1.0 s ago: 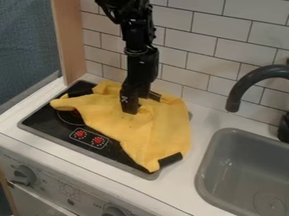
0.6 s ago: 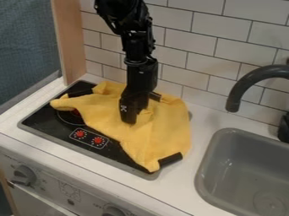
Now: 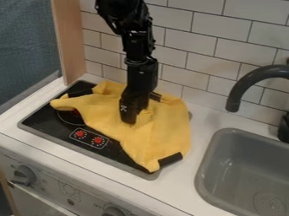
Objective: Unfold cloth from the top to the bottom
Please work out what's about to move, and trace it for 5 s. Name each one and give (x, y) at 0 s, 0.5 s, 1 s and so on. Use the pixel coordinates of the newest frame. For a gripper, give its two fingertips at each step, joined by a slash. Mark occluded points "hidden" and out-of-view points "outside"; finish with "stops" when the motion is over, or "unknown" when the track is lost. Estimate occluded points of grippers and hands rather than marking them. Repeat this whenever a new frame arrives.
yellow cloth with black taped corners: (135, 121) (135, 121) (135, 121) (135, 121) (135, 121) (135, 121) (134, 121) (134, 121) (130, 123) (123, 126) (113, 129)
black robot gripper: (129, 123)/(142, 108) (129, 116)/(143, 101) (125, 107)/(138, 92) (127, 112)/(139, 98) (129, 110)/(135, 106) (130, 109)/(134, 106) (128, 107)/(131, 105) (120, 103)/(123, 100) (90, 107)/(94, 104) (56, 126)/(61, 123) (37, 155)/(42, 152)

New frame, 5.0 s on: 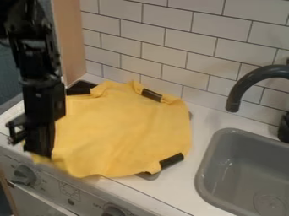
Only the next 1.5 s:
black robot gripper: (37, 155)/(42, 152) (38, 162)/(45, 156) (40, 147)/(56, 136) (43, 132)/(67, 115)

